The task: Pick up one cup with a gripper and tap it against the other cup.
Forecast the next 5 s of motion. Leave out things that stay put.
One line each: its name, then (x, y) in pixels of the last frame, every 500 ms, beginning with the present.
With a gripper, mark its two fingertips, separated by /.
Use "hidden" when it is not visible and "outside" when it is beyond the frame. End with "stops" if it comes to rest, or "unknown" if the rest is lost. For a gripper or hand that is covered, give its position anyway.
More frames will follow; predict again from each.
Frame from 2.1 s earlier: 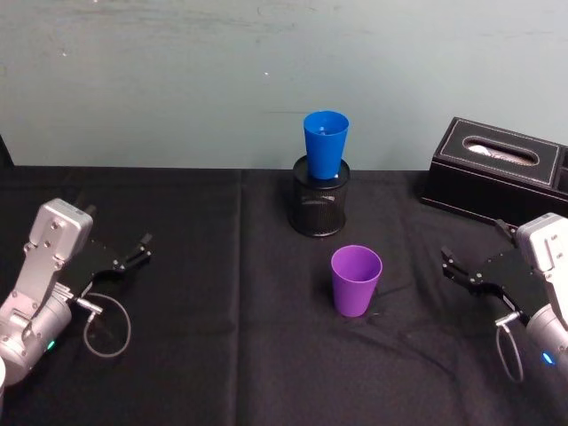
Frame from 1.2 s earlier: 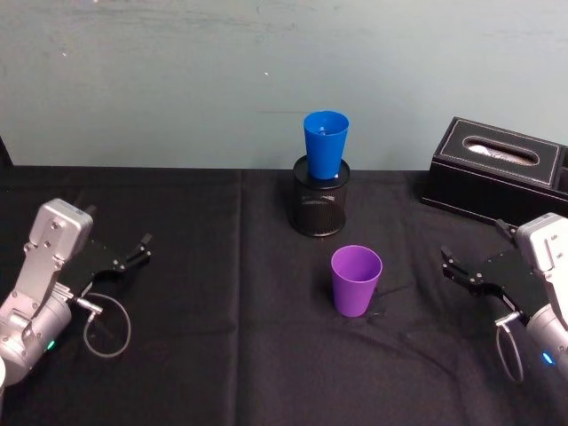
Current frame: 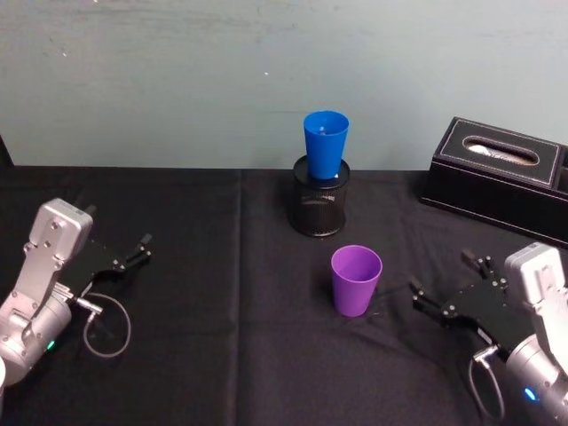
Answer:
purple plastic cup: (356, 280) (356, 280) (356, 280) (356, 280) (356, 280) (356, 280) (356, 280) (356, 279) (356, 278) (356, 278) (361, 264)
robot's right gripper: (412, 286)/(461, 258) (384, 307)/(430, 276) (356, 310)/(401, 279) (344, 298)/(389, 270) (337, 291)/(382, 264) (331, 287)/(375, 260) (328, 284)/(371, 257) (331, 282)/(368, 259) (333, 280)/(365, 260) (333, 280)/(366, 260) (336, 272)/(368, 253)

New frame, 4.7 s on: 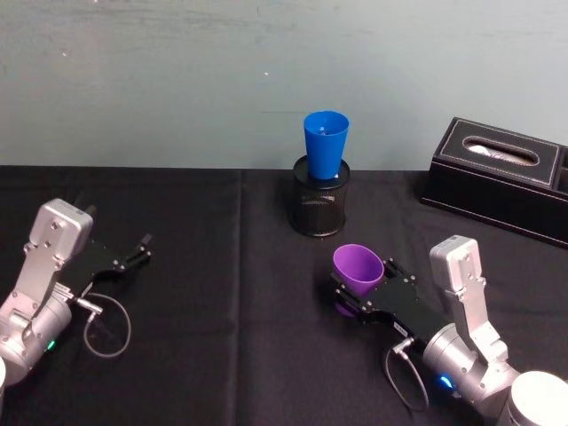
purple plastic cup: (356, 278) (365, 255) (375, 218) (374, 200) (372, 182) (370, 174) (370, 172) (369, 169) (366, 164) (359, 156) (353, 151)
robot's right gripper: (334, 280)/(366, 260) (342, 256)/(375, 237) (351, 218)/(388, 201) (352, 196)/(388, 180) (348, 180)/(384, 164) (346, 172)/(382, 156) (346, 172)/(382, 156) (346, 172)/(382, 156) (343, 163)/(379, 148) (334, 156)/(369, 140) (328, 152)/(363, 136)

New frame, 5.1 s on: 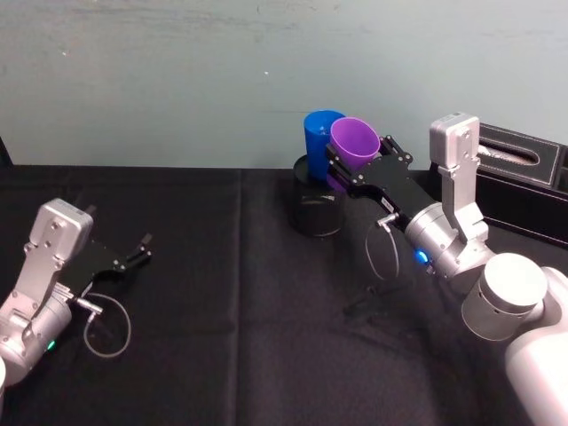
purple plastic cup: (352, 151) (349, 149) (348, 148) (349, 147) (349, 148) (356, 157) (363, 168) (362, 167) (362, 167) (361, 179) (362, 209)
robot's right gripper: (328, 151)/(363, 136) (324, 150)/(358, 134) (324, 147)/(358, 132) (325, 145)/(359, 131) (325, 146)/(359, 131) (333, 157)/(367, 141) (339, 168)/(373, 151) (338, 166)/(373, 149) (338, 166)/(372, 149) (336, 180)/(370, 163) (338, 209)/(373, 191)

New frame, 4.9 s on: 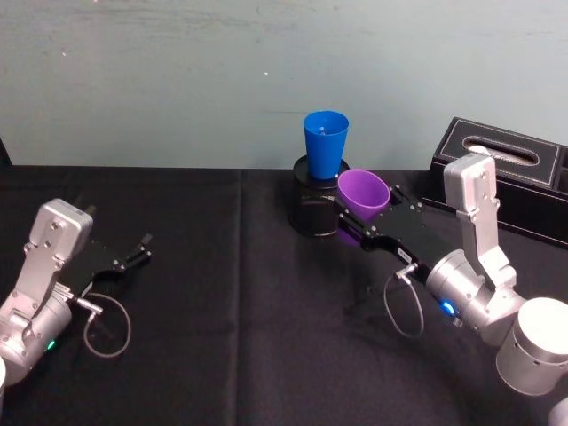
purple plastic cup: (361, 205) (365, 226) (368, 247) (366, 268) (366, 276) (366, 281) stops
robot's right gripper: (337, 205)/(371, 187) (346, 222)/(380, 204) (343, 251)/(376, 230) (343, 272)/(374, 251) (342, 281)/(373, 259) stops

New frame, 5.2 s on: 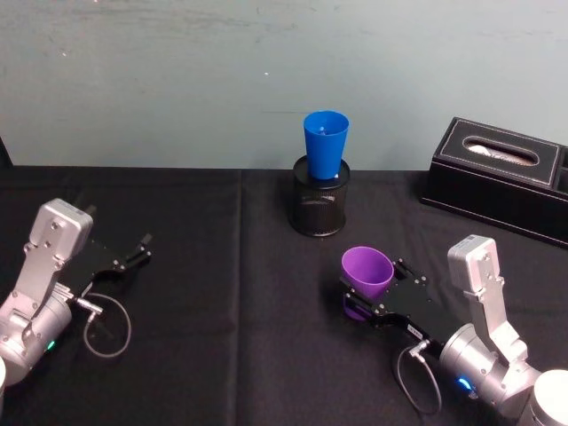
robot's right gripper: (343, 284)/(374, 262) (338, 288)/(380, 259) (338, 288)/(380, 259) (338, 283)/(381, 253) (344, 265)/(388, 237) (346, 259)/(390, 232) (346, 260)/(390, 232) (345, 260)/(390, 233) (345, 260)/(390, 233) (347, 260)/(391, 232) (376, 238)/(423, 217)

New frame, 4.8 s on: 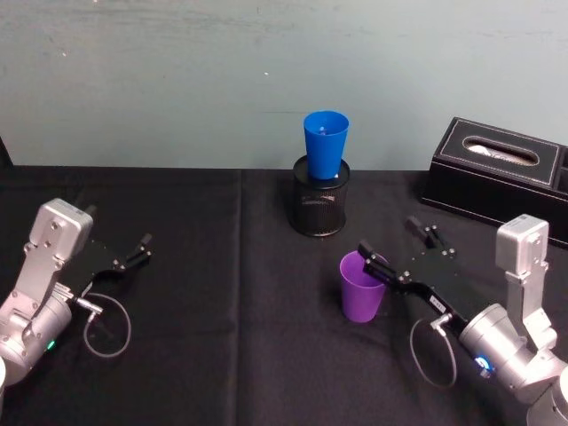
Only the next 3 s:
robot's right gripper: (361, 248)/(407, 224) (397, 227)/(446, 211) (404, 226)/(454, 211) (403, 231)/(452, 216) (402, 240)/(450, 225) (394, 243)/(442, 228) (395, 244)/(443, 229)

